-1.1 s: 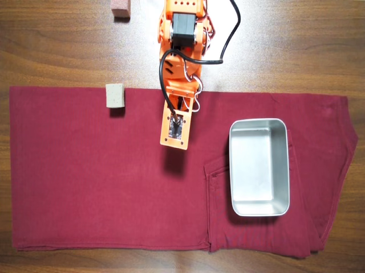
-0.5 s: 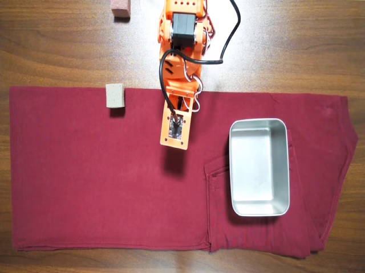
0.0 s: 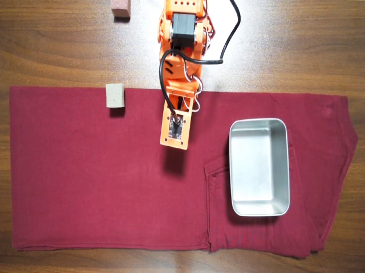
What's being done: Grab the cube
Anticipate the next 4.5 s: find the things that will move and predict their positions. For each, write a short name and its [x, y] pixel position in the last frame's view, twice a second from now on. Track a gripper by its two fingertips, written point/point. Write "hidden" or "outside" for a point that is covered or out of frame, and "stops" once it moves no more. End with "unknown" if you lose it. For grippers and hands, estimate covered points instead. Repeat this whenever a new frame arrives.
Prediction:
gray cube: [115, 96] [115, 96] [115, 96] [115, 96] [121, 135] hidden hidden [245, 145] stops
orange robot gripper: [177, 118]/[180, 118] [150, 143]/[176, 149] [98, 95]/[129, 109] [105, 95]/[133, 108] [115, 136]/[137, 145] [162, 159]/[184, 162] [232, 153]/[261, 152] [197, 146]/[206, 146] [182, 135]/[185, 135] [178, 123]/[181, 123]

